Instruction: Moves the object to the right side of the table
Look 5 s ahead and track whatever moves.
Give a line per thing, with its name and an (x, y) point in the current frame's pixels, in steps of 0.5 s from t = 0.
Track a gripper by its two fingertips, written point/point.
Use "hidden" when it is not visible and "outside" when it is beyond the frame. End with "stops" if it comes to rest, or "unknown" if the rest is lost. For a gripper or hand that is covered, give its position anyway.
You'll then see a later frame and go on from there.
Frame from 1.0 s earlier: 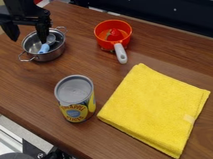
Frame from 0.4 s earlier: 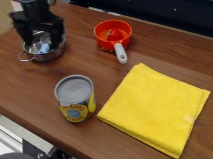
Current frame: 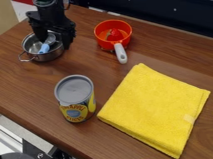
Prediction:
steel pot with two handles: (44, 45) (44, 45) (44, 45) (44, 45) (42, 43) (37, 41) (63, 33) (98, 24) (132, 15) (159, 31) (171, 48)
scoop with blue handle: (47, 44) (47, 44) (47, 44) (47, 44) (45, 43) (40, 40) (68, 32) (104, 22) (139, 12) (164, 30) (174, 49)
black robot gripper: (43, 42)/(67, 49) (49, 49)/(72, 56) (54, 52)/(76, 59) (54, 53)/(74, 59) (56, 51)/(68, 56) (51, 52)/(57, 54) (79, 45)/(84, 47) (115, 37)/(120, 39) (151, 28)/(156, 30) (173, 48)/(177, 50) (180, 66)/(184, 68)

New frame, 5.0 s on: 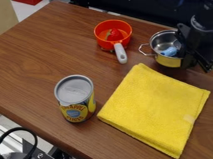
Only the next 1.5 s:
steel pot with two handles: (171, 48) (172, 57) (170, 59) (170, 59)
scoop with blue handle: (174, 49) (174, 57) (173, 61) (173, 62)
black robot gripper: (180, 66)/(184, 68) (180, 75)/(185, 79) (178, 74)/(186, 81) (171, 60)/(196, 73)

